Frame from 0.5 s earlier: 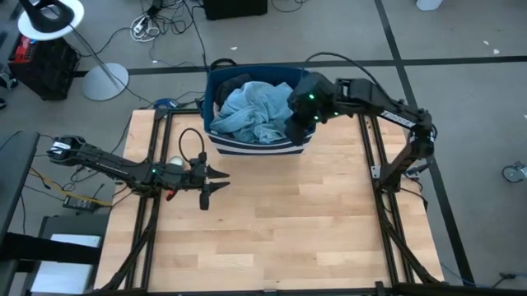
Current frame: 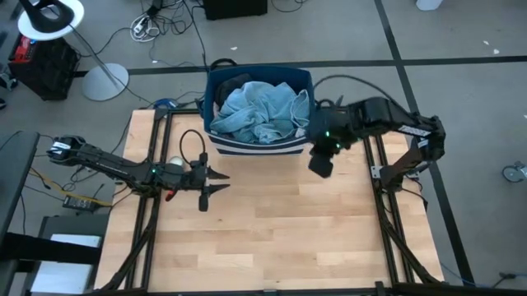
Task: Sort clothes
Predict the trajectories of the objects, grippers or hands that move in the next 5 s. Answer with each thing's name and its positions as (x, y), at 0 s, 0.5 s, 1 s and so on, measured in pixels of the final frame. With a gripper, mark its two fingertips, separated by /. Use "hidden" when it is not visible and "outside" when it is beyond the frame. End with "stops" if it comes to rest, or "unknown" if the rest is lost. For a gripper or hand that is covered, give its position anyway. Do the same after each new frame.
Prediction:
robot's left gripper: (229, 177)/(230, 184) (229, 177)/(228, 184) (225, 168)/(225, 175) (209, 162)/(209, 169) (211, 164)/(212, 171) (207, 168)/(206, 175) stops
robot's right gripper: (310, 152)/(310, 152) (308, 166)/(308, 166) (299, 179)/(299, 178) (305, 184)/(305, 184) (307, 188)/(307, 187) (308, 186)/(308, 186) (306, 187)/(306, 187) (311, 187)/(311, 186) (315, 183)/(315, 182) (322, 186)/(322, 186) (323, 185)/(323, 185)

